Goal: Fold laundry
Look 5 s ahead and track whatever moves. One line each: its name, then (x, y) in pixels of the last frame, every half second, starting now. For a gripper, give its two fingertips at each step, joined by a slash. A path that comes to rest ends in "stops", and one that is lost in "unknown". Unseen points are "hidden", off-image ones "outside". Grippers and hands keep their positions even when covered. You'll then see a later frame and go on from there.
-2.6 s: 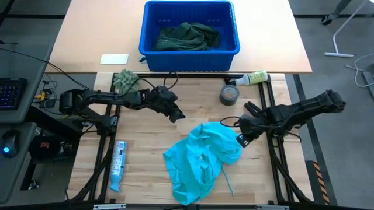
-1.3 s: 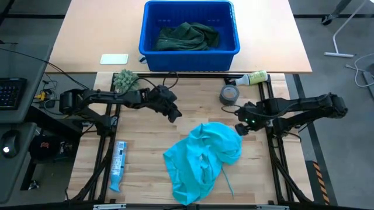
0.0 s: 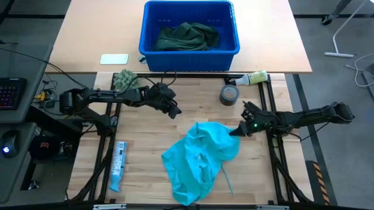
turquoise shorts: (198, 158) (211, 133) (220, 110) (214, 115) (208, 121) (203, 127) (203, 127) (203, 126) (202, 124) (199, 119) (196, 117)
robot's left gripper: (181, 111)/(181, 111) (186, 83)/(186, 83) (165, 59)/(165, 59) (169, 77)/(169, 77) (172, 83)/(172, 83) (173, 127)/(173, 129) (169, 138)/(173, 141) (167, 140)/(171, 142) (168, 138)/(168, 138) (166, 110)/(166, 110) (163, 102)/(163, 102)
robot's right gripper: (229, 134)/(229, 134) (233, 96)/(233, 96) (206, 105)/(206, 105) (188, 119)/(190, 118) (198, 116)/(198, 113) (203, 118)/(204, 115) (212, 117)/(214, 113) (214, 117)/(215, 112) (214, 115)/(216, 110) (218, 109)/(220, 105) (218, 123)/(220, 119)

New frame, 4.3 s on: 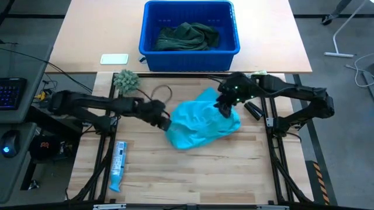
turquoise shorts: (202, 121) (196, 117) (196, 117) (196, 117) (196, 118) (197, 116) (196, 114) (195, 113) (194, 114) (192, 112) (185, 97)
robot's left gripper: (168, 123)/(168, 123) (163, 102)/(163, 102) (160, 108)/(160, 108) (155, 114)/(161, 117) (155, 123)/(160, 126) (163, 120)/(163, 120) (162, 110)/(162, 110) (163, 109)/(163, 109) (164, 108)/(164, 108) (167, 96)/(167, 96) (141, 60)/(141, 60)
robot's right gripper: (214, 105)/(216, 101) (217, 117)/(219, 113) (215, 124)/(217, 120) (215, 124)/(217, 120) (215, 124)/(217, 120) (221, 123)/(223, 119) (217, 129)/(218, 125) (213, 132)/(213, 127) (209, 134)/(209, 134) (209, 120)/(209, 120) (222, 85)/(222, 85)

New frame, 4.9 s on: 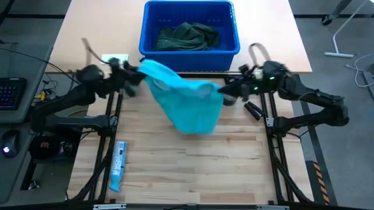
turquoise shorts: (186, 98) (183, 91) (184, 83) (181, 86) (184, 99) (187, 112) (186, 123) stops
robot's left gripper: (150, 68)/(150, 68) (133, 62)/(133, 62) (134, 49)/(134, 49) (140, 76)/(140, 76) (150, 128)/(150, 129) (151, 141)/(152, 141) (152, 151)/(153, 151) (161, 138)/(161, 138) (158, 102)/(158, 102) (150, 115)/(150, 115) (154, 123)/(154, 123)
robot's right gripper: (218, 90)/(218, 90) (231, 86)/(231, 86) (232, 68)/(232, 68) (228, 92)/(228, 92) (226, 128)/(226, 128) (225, 147)/(225, 145) (230, 155)/(231, 151) (229, 128)/(229, 127) (204, 124)/(204, 124) (216, 132)/(216, 132) (208, 115)/(208, 115)

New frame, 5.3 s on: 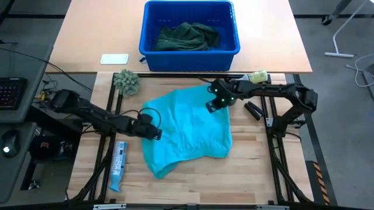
turquoise shorts: (185, 126) (185, 126) (181, 132) (180, 133) (179, 134) (179, 134) (181, 135) (184, 141) (186, 146) stops
robot's left gripper: (156, 130)/(156, 130) (154, 129)/(154, 129) (155, 115)/(155, 115) (172, 93)/(172, 93) (164, 105)/(164, 105) (158, 123)/(158, 123) (156, 123)/(156, 123) (170, 110)/(170, 110) (185, 110)/(185, 110) (165, 106)/(165, 107) (134, 110)/(140, 110)
robot's right gripper: (213, 107)/(213, 107) (217, 114)/(217, 114) (217, 143)/(217, 143) (204, 150)/(204, 150) (201, 108)/(201, 108) (188, 100)/(188, 100) (203, 112)/(203, 112) (210, 131)/(210, 131) (211, 138)/(211, 138) (216, 117)/(216, 117) (215, 114)/(217, 113)

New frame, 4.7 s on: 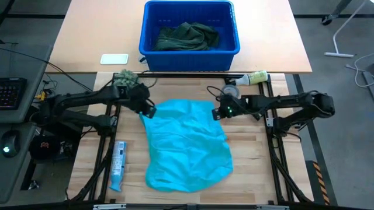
robot's left gripper: (149, 110)/(151, 111) (136, 113)/(144, 110) (140, 115)/(146, 110) (143, 111)/(147, 106) (144, 108)/(145, 107) (146, 108)/(146, 108) stops
robot's right gripper: (216, 113)/(216, 113) (216, 114)/(217, 113) (216, 113)/(217, 113) (215, 113)/(217, 113) (216, 108)/(218, 107) (209, 104)/(211, 104) (217, 110)/(217, 110) (222, 101)/(222, 101) (223, 97)/(223, 97) (213, 99)/(216, 99) (213, 104)/(218, 104)

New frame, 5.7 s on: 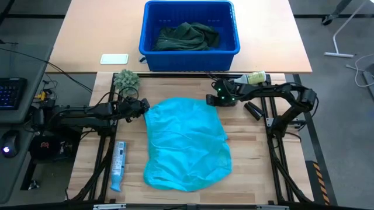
turquoise shorts: (185, 145) (185, 145) (185, 145) (185, 145) (186, 145) (186, 145) (186, 145) (185, 142) (181, 134) (178, 126) (175, 122)
grey duct tape roll: (230, 96) (230, 96) (231, 96) (237, 95) (246, 94) (246, 94) (246, 94) (246, 94) (246, 94) (246, 94) hidden
robot's left gripper: (148, 109)/(148, 109) (147, 109)/(147, 109) (148, 109)/(148, 109) (148, 109)/(148, 109) (147, 109)/(147, 109) (147, 109)/(147, 109) (148, 109)/(148, 109) (146, 107)/(146, 107) (148, 97)/(148, 97) (148, 79)/(148, 79) (151, 84)/(151, 84)
robot's right gripper: (208, 104)/(213, 105) (196, 94)/(199, 94) (194, 97)/(196, 97) (206, 102)/(210, 101) (214, 94)/(218, 94) (215, 102)/(220, 101) (210, 105)/(215, 105) (209, 104)/(210, 104) (210, 101)/(210, 101) (216, 95)/(216, 95) (213, 107)/(213, 107)

